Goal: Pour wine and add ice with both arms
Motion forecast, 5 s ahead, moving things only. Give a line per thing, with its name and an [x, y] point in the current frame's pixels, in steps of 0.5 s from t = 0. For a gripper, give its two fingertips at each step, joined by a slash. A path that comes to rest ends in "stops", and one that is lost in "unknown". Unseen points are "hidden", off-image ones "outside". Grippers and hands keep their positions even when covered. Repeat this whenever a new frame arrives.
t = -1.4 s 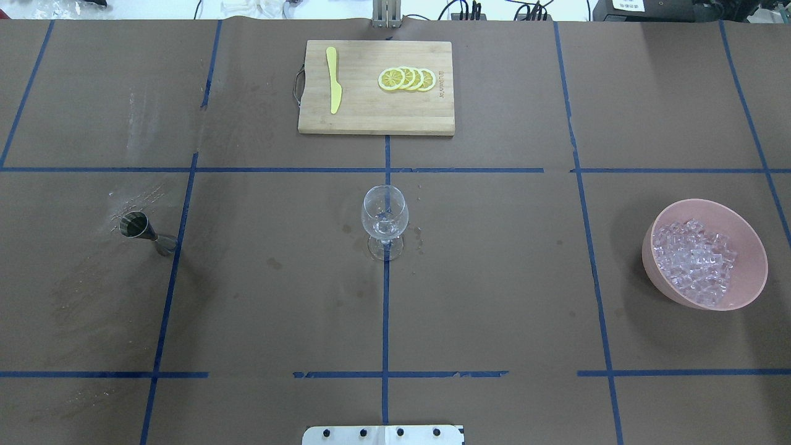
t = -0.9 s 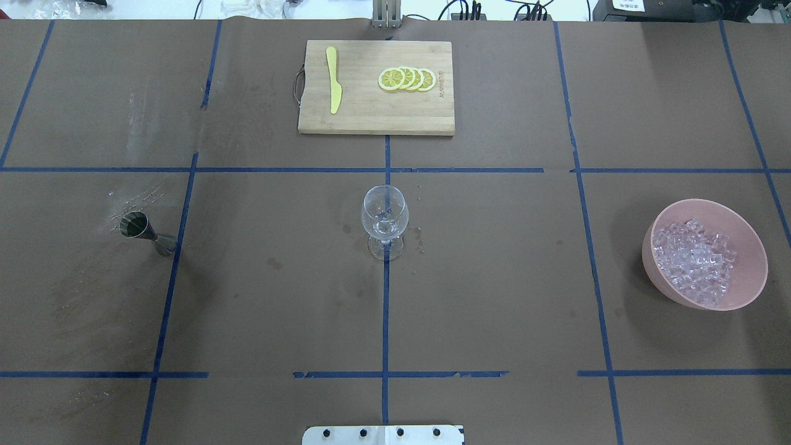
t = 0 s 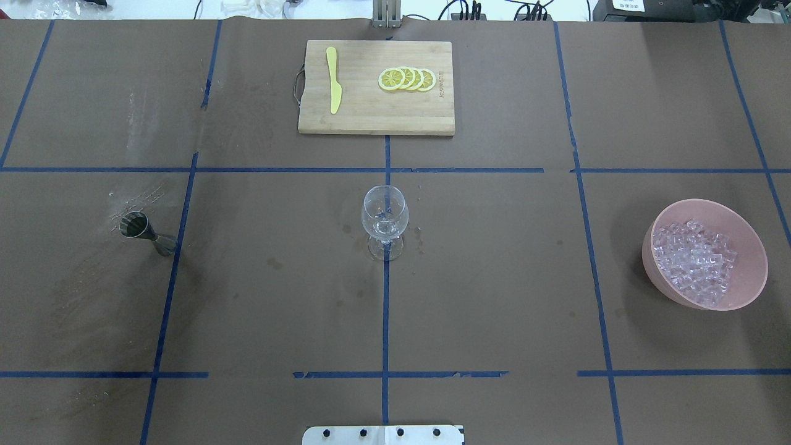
robot's left gripper: outside outside outside [15, 111]/[58, 135] [81, 158]/[129, 171] [100, 203]/[149, 212] [115, 224]/[162, 231] [124, 232]/[170, 237] [127, 234]/[173, 240] [133, 232]/[172, 237] [133, 227]/[169, 231]

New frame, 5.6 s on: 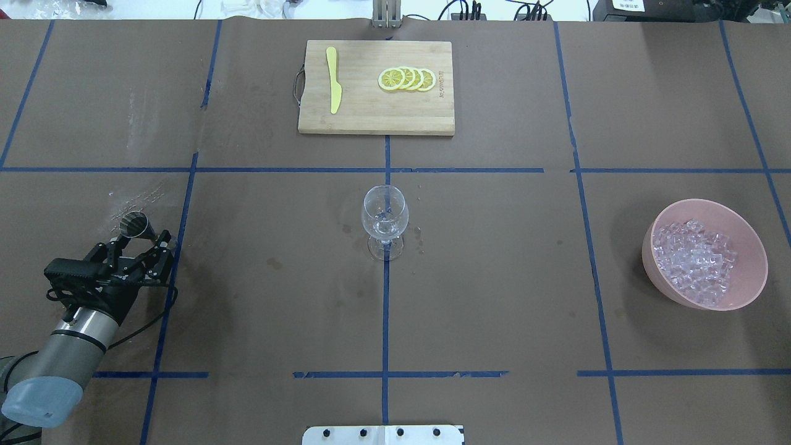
steel jigger: [147, 234] [146, 232] [146, 230] [149, 222] [172, 203] [228, 167] [267, 148] [316, 156] [351, 183] [349, 180] [347, 177]
robot's left gripper: [133, 228]/[169, 232] [146, 227]/[164, 229] [150, 226]/[160, 227] [151, 219]/[161, 220] [173, 197]/[184, 200] [230, 158]/[241, 163] [267, 140]/[278, 147] [315, 151]/[326, 159] [344, 177]/[354, 186] [348, 175]/[356, 185] [342, 165]/[348, 175]

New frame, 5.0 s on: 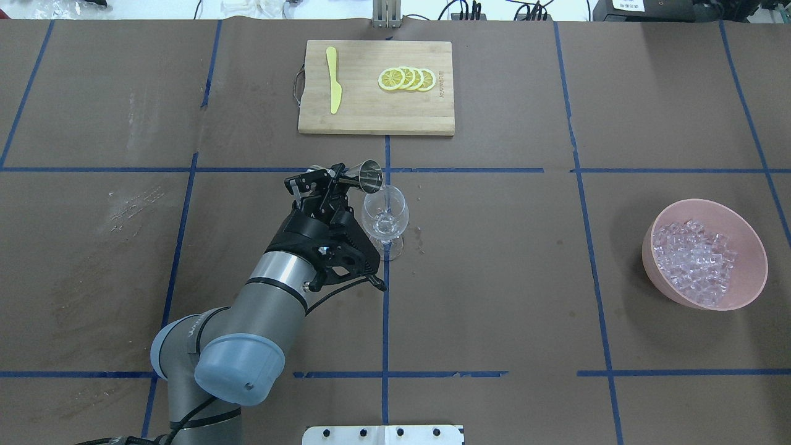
steel jigger: [347, 177] [343, 174] [340, 172] [336, 169] [334, 168] [332, 167] [323, 166] [300, 168] [271, 183] [225, 197] [172, 210]
robot's left gripper: [342, 165]/[348, 175] [334, 155]/[339, 165] [331, 149]/[335, 159] [336, 154]/[338, 164] [339, 154]/[340, 163] [340, 152]/[342, 162] [318, 146]/[323, 156] [296, 151]/[304, 161] [251, 177]/[262, 185] [181, 200]/[192, 204] [156, 214]/[166, 215]

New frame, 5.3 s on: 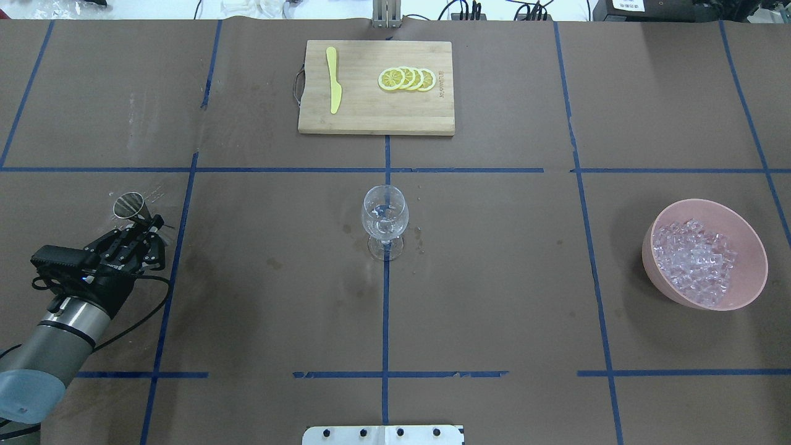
robot's left gripper: [144, 215]/[155, 216] [141, 218]/[152, 220] [147, 220]/[157, 222] [152, 222]/[163, 224] [149, 223]/[167, 225] [134, 224]/[176, 229] [122, 213]/[170, 217] [112, 181]/[163, 189] [72, 107]/[126, 127] outside/[45, 50] outside

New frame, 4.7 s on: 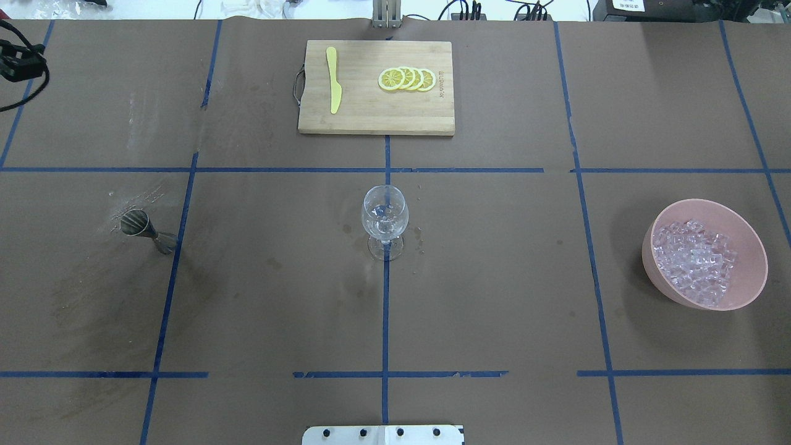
clear ice cube: [685, 257] [685, 257] [685, 257] [685, 257] [685, 257] [685, 257] [685, 257] [685, 257] [685, 257] [680, 253] [646, 226]
robot's right gripper: outside outside outside outside outside [741, 231]/[789, 229] [698, 249]/[739, 248] [694, 256]/[728, 255] [697, 256]/[715, 255] [689, 250]/[700, 249] [646, 224]/[658, 223]

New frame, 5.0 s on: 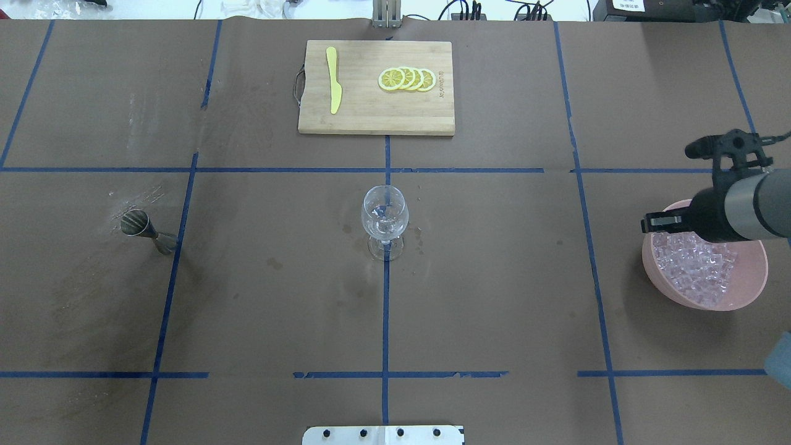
clear ice cube: [646, 226] [560, 201] hidden hidden hidden [384, 215] [384, 217] stops
robot's right gripper: [646, 224]/[658, 223] [538, 204]/[551, 203] [438, 210]/[453, 210] [377, 199]/[392, 199] [373, 199]/[387, 199] [375, 201]/[391, 200] [364, 204]/[419, 202] [432, 189]/[491, 181] [579, 167]/[633, 148] [753, 173]/outside outside

